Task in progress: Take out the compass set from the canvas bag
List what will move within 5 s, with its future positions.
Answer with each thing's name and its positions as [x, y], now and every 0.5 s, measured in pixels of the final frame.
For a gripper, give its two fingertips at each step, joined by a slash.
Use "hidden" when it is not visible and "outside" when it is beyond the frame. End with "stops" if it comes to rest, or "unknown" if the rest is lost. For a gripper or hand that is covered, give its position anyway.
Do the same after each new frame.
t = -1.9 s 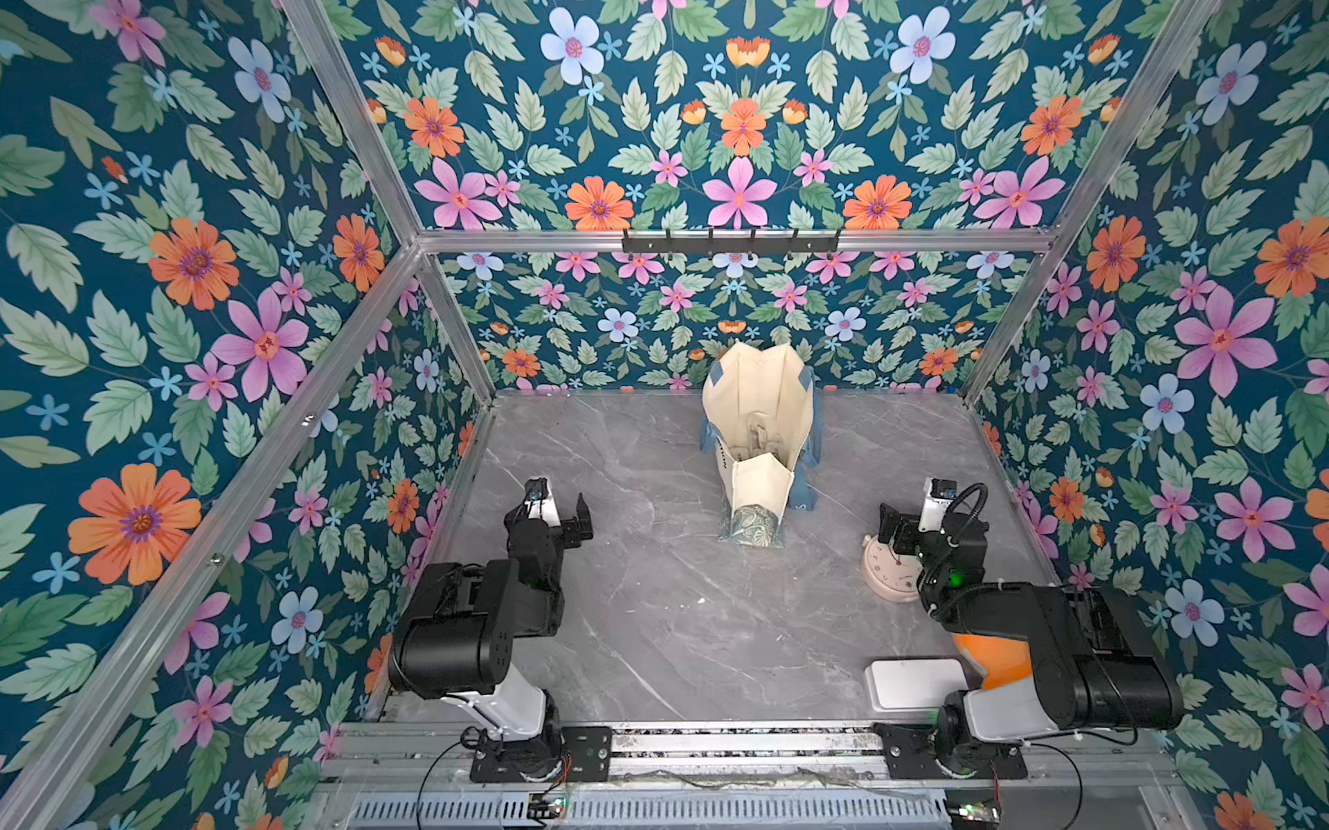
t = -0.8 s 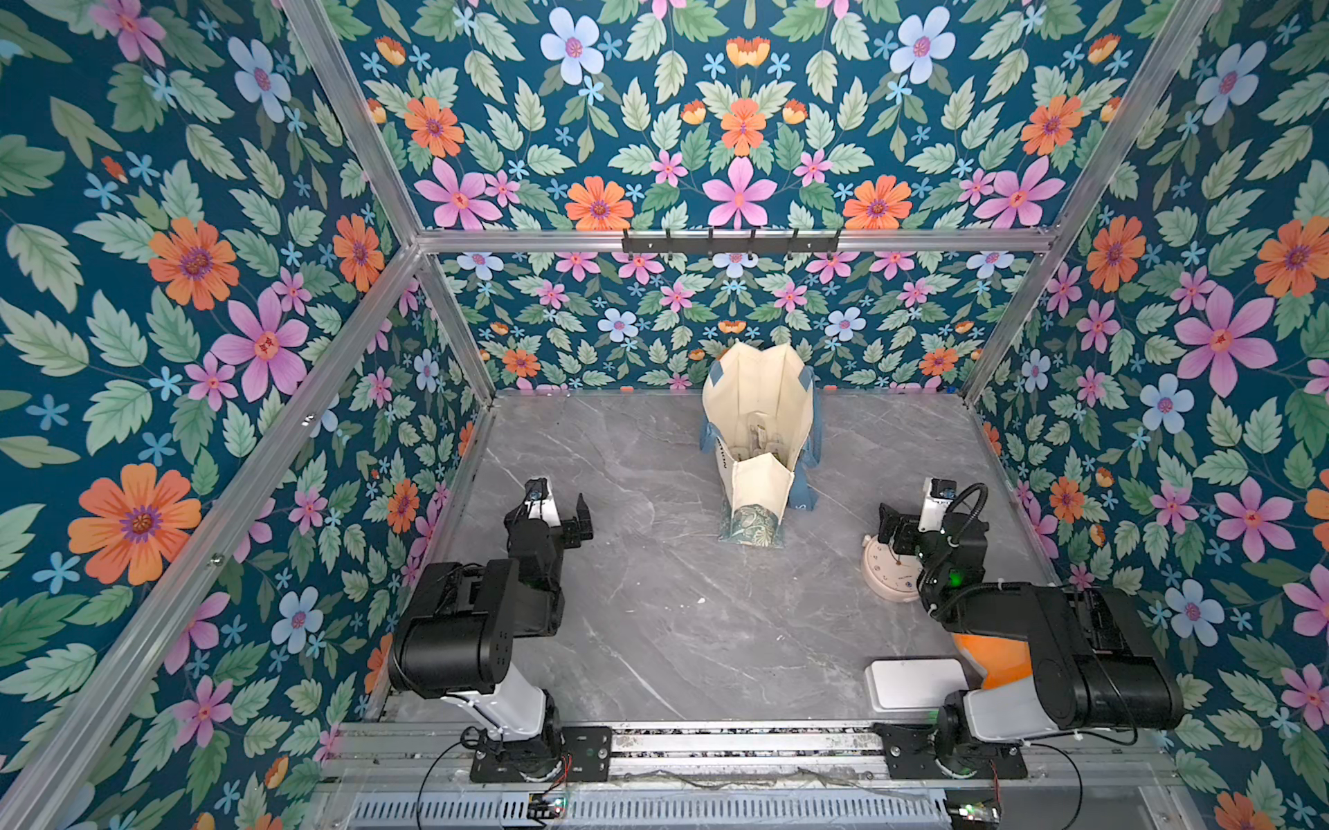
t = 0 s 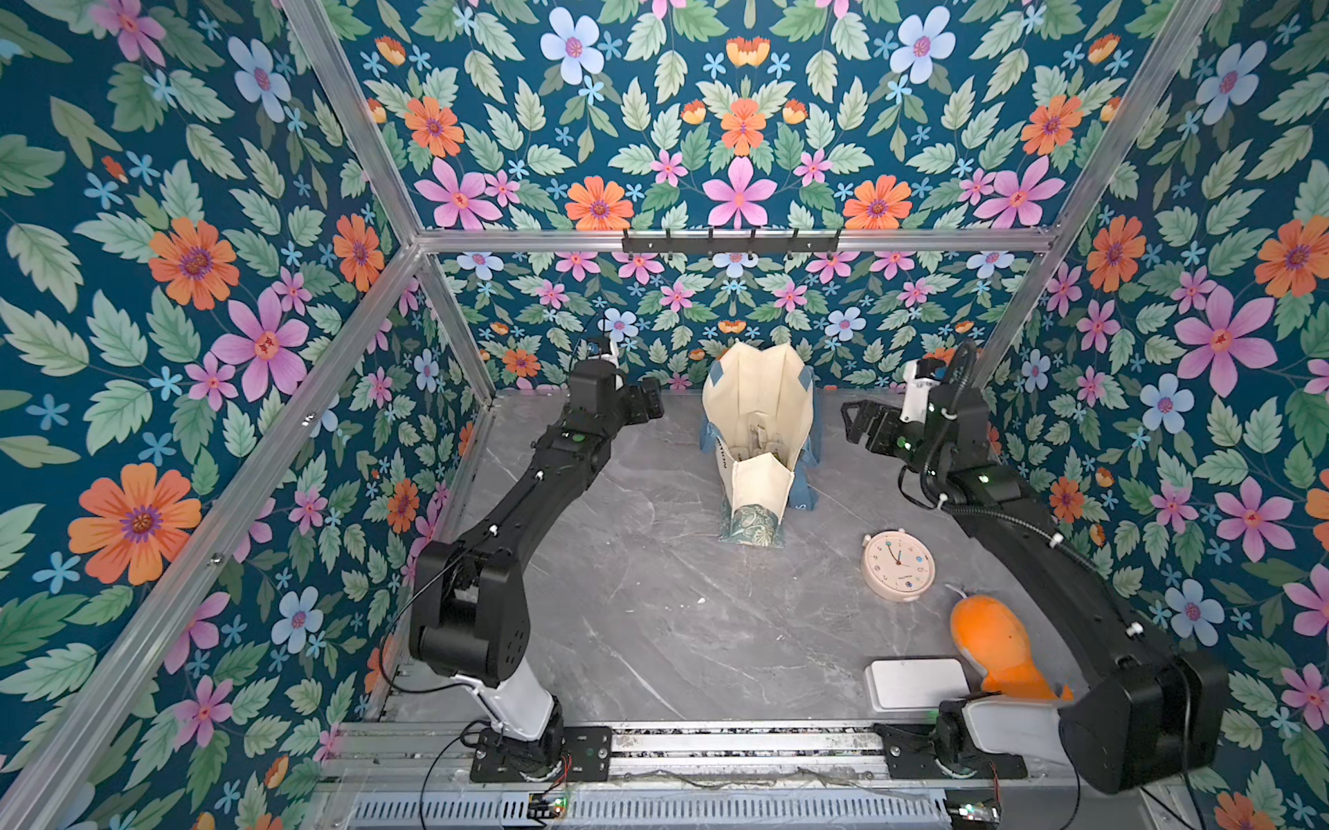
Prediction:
cream canvas bag with blue handles: [760, 442] [760, 442] [757, 442] [732, 433] [708, 441] [703, 451] [706, 452] [708, 456] stops
clear plastic compass case: [756, 436] [756, 436] [756, 436] [730, 433] [702, 444] [696, 455] [696, 460] [696, 463] stops
robot's left gripper: [606, 390]/[653, 382] [682, 393]/[720, 382] [698, 399]/[716, 394] [693, 386]/[694, 386] [686, 376]/[688, 376] [705, 397]/[706, 397] [702, 402]/[704, 402] [706, 409]/[707, 409] [705, 413]/[707, 414] [707, 413]/[709, 414] [667, 425]/[695, 434]
robot's right gripper: [844, 408]/[889, 419] [797, 399]/[824, 410] [795, 414]/[801, 417] [781, 422]/[783, 423] [751, 469]/[752, 470] [757, 490]/[771, 495] [784, 483]/[811, 485] [792, 435]/[829, 422] [768, 421]/[803, 402] [754, 392]/[773, 383] [766, 402]/[766, 402]

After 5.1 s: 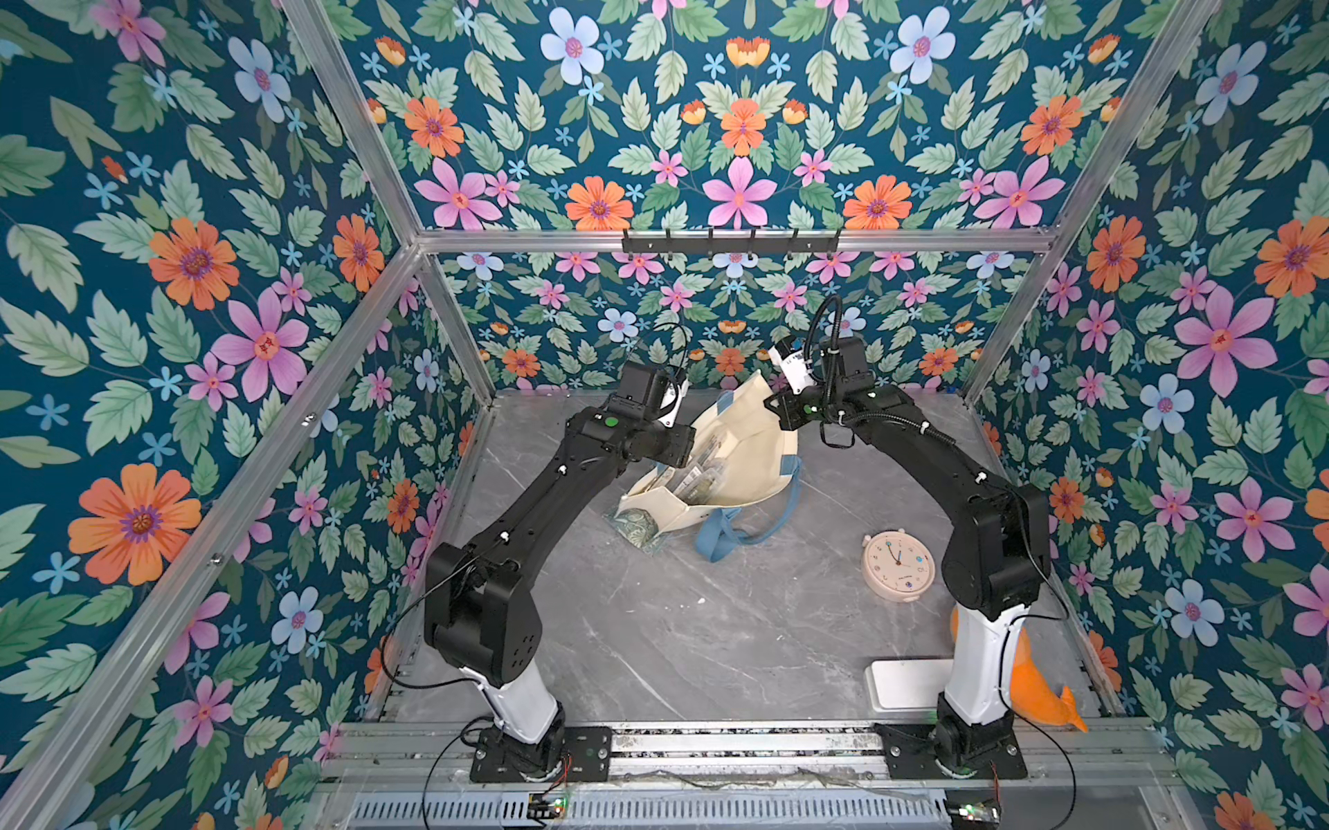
cream canvas bag with blue handles: [714, 465] [712, 467] [708, 464] [704, 468] [706, 485] [712, 508] stops
clear plastic compass case: [704, 469] [702, 467] [701, 464] [696, 462] [696, 477] [695, 504] stops
clear compass case with pale label: hidden hidden [685, 472] [681, 473] [684, 488] [691, 517] [688, 517] hidden hidden [694, 523] [694, 523]
robot's left gripper: [659, 434]/[691, 445] [656, 443]/[671, 449] [658, 393]/[661, 394] [668, 423]/[671, 425] [679, 400]/[683, 401] [676, 425]/[679, 426] [678, 431]/[681, 433] stops
robot's right gripper: [766, 402]/[767, 402] [768, 406]/[768, 406] [765, 401]/[765, 401] [772, 427]/[794, 424] [694, 507]/[708, 504] [700, 543]/[715, 540] [688, 517]/[713, 502] [678, 521]/[702, 499] [691, 544]/[711, 526] [718, 561]/[736, 539] [717, 549]/[725, 538]

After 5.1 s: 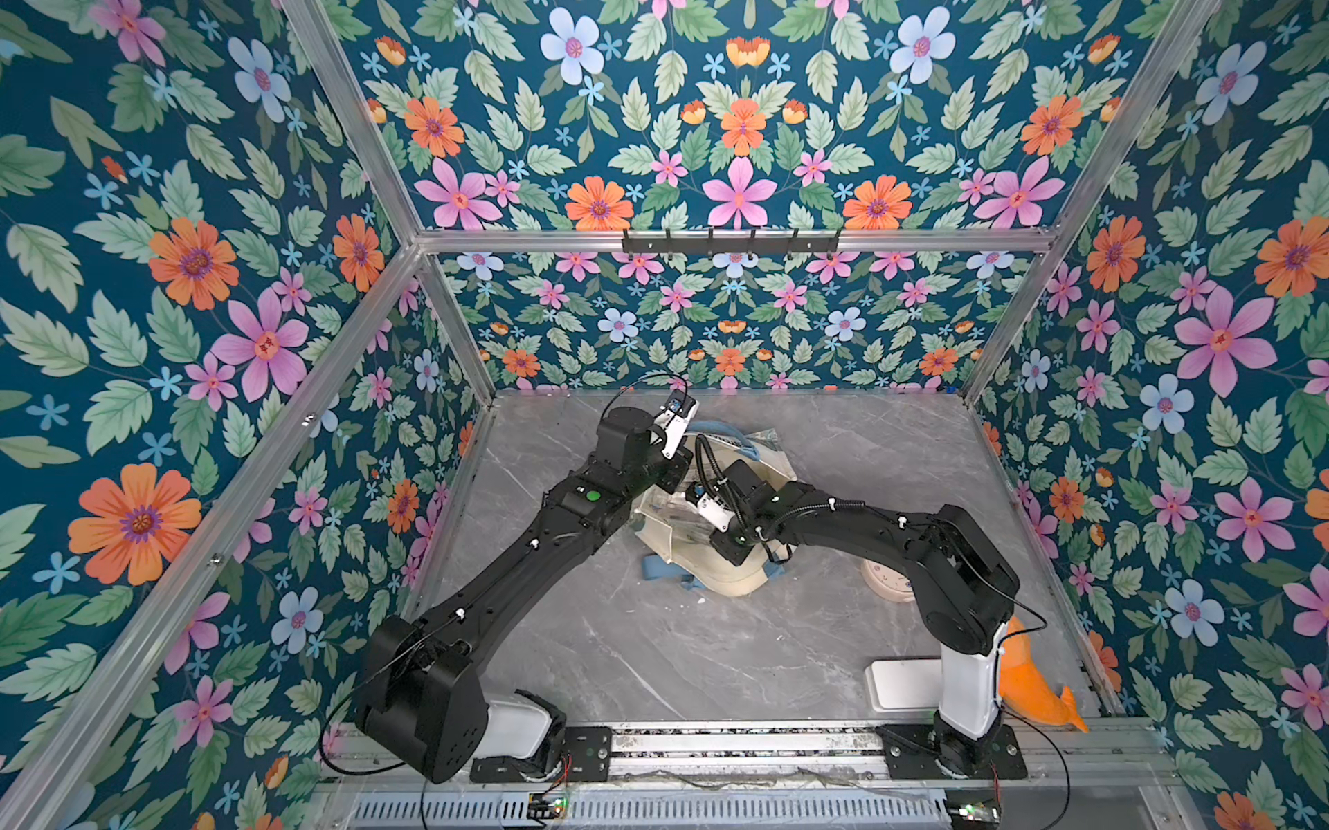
clear plastic compass case: [691, 510] [685, 508] [720, 499] [789, 450] [834, 419] [818, 425] [809, 436] [806, 444] stops
robot's right gripper: [717, 547]/[724, 537] [721, 542]/[725, 535] [743, 540]/[749, 534] [811, 460]/[818, 456] [838, 434]/[845, 435] [819, 439]/[824, 441] [803, 445]/[809, 448] [805, 455]/[816, 461] [799, 445]/[824, 454] stops

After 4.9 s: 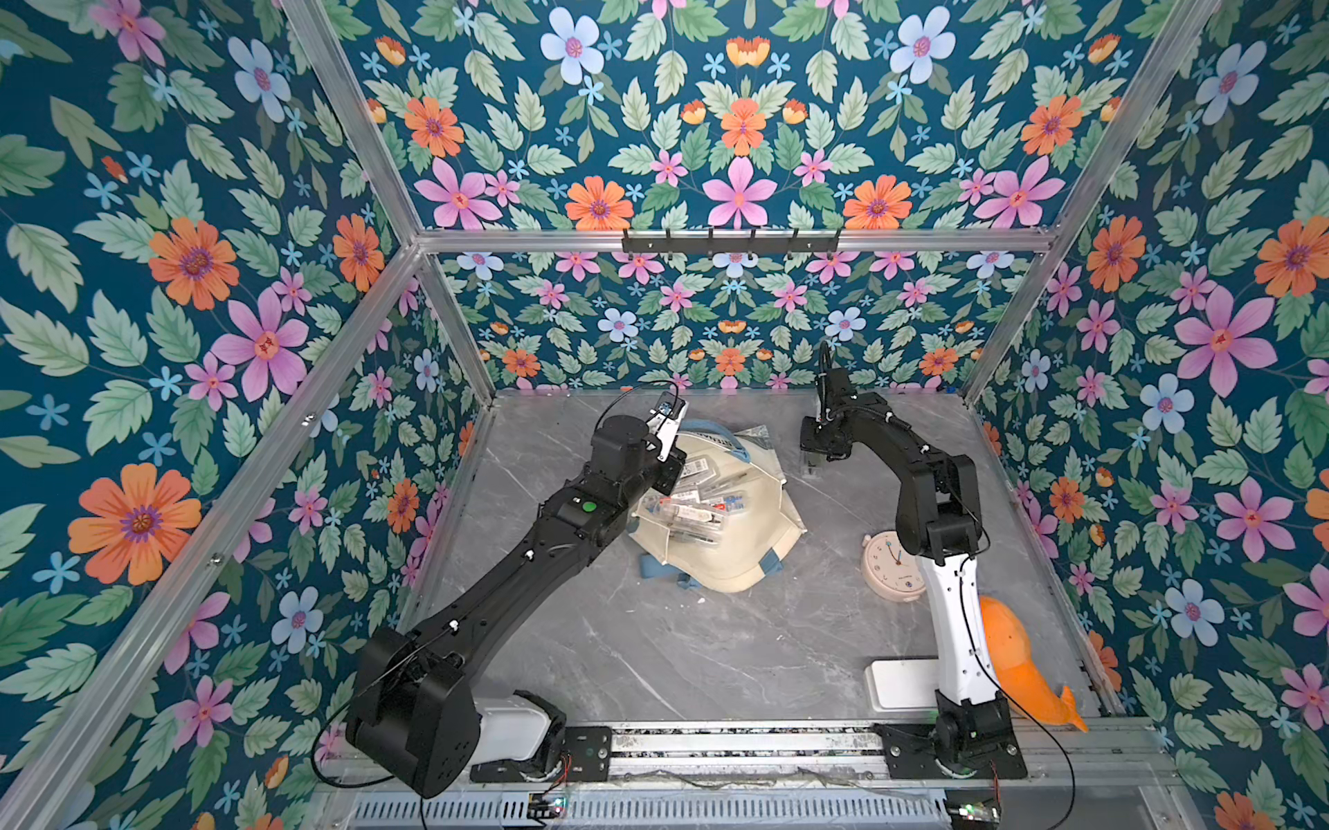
clear compass case with pale label: [694, 517] [694, 517] [694, 517] [694, 517] [691, 517] [689, 518] [687, 519] [687, 519] [688, 519] [691, 521] [735, 511]
robot's right gripper: [803, 447]/[819, 449] [794, 446]/[815, 448] [804, 435]/[831, 435] [784, 526]/[806, 509] [708, 539]/[716, 519] [698, 548]/[703, 523] [697, 544]/[700, 527] [699, 534]/[701, 525] [699, 546]/[701, 536] [706, 540]/[709, 533] [751, 552]/[755, 545]

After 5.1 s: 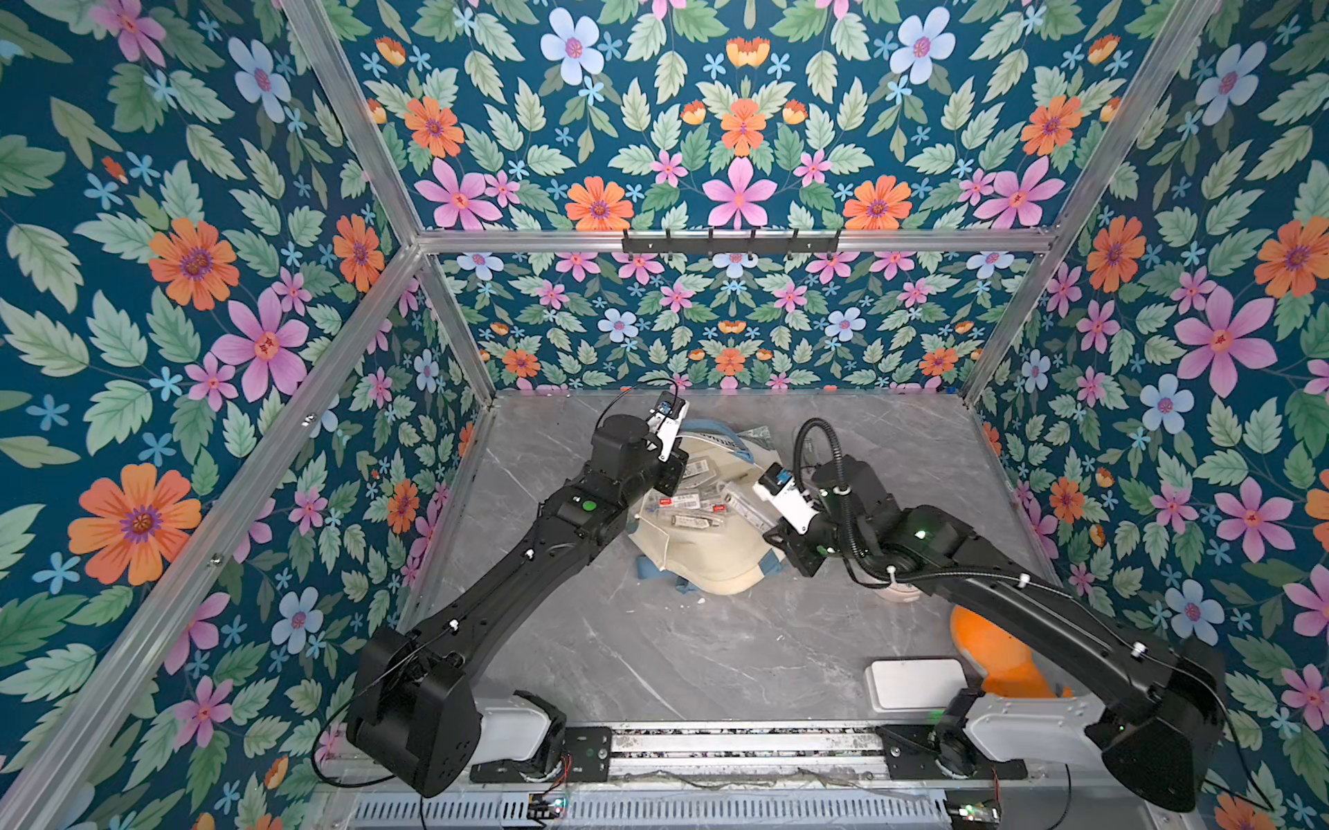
clear compass case with pale label: [750, 508] [839, 423] [844, 431] [834, 443] stops
robot's right gripper: [766, 536]/[771, 530] [837, 458]/[843, 457] [841, 454]/[847, 456] [830, 461]/[835, 464] [826, 462]/[833, 466] [824, 458]/[837, 465] [824, 453]/[840, 461] [823, 449]/[839, 457] [822, 444]/[839, 452] [828, 435]/[846, 444] [815, 465]/[835, 463]

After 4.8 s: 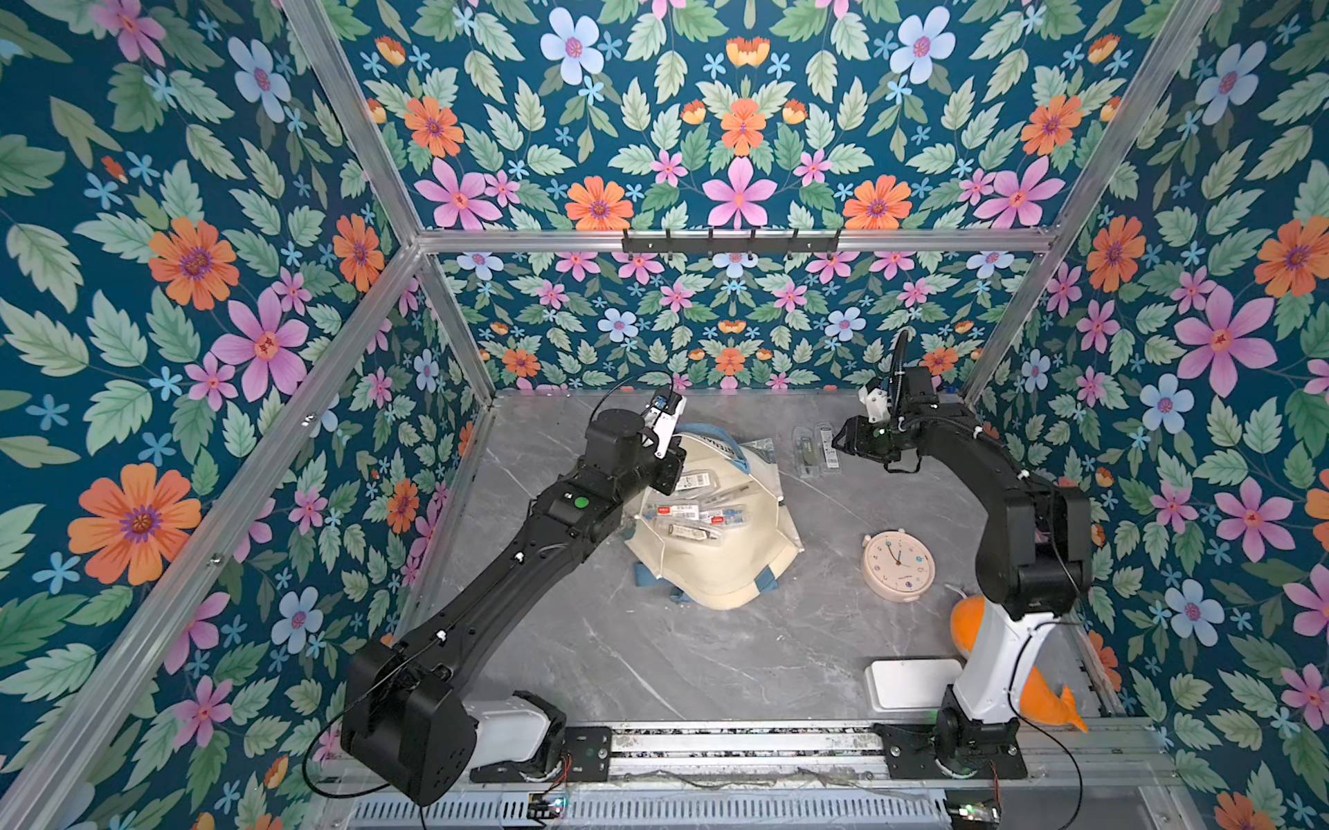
clear plastic compass case: [689, 531] [689, 529] [688, 527] [686, 527] [684, 527] [683, 527] [682, 524] [694, 523] [735, 523] [813, 447] [855, 428]
robot's right gripper: [833, 444]/[852, 449] [770, 520]/[788, 501] [706, 545]/[715, 525] [694, 540]/[704, 521] [692, 536]/[706, 512] [696, 542]/[704, 529] [694, 545]/[698, 538] [712, 548]/[717, 541] [749, 549]/[755, 543] [815, 477]/[822, 474] [863, 445]/[870, 446]

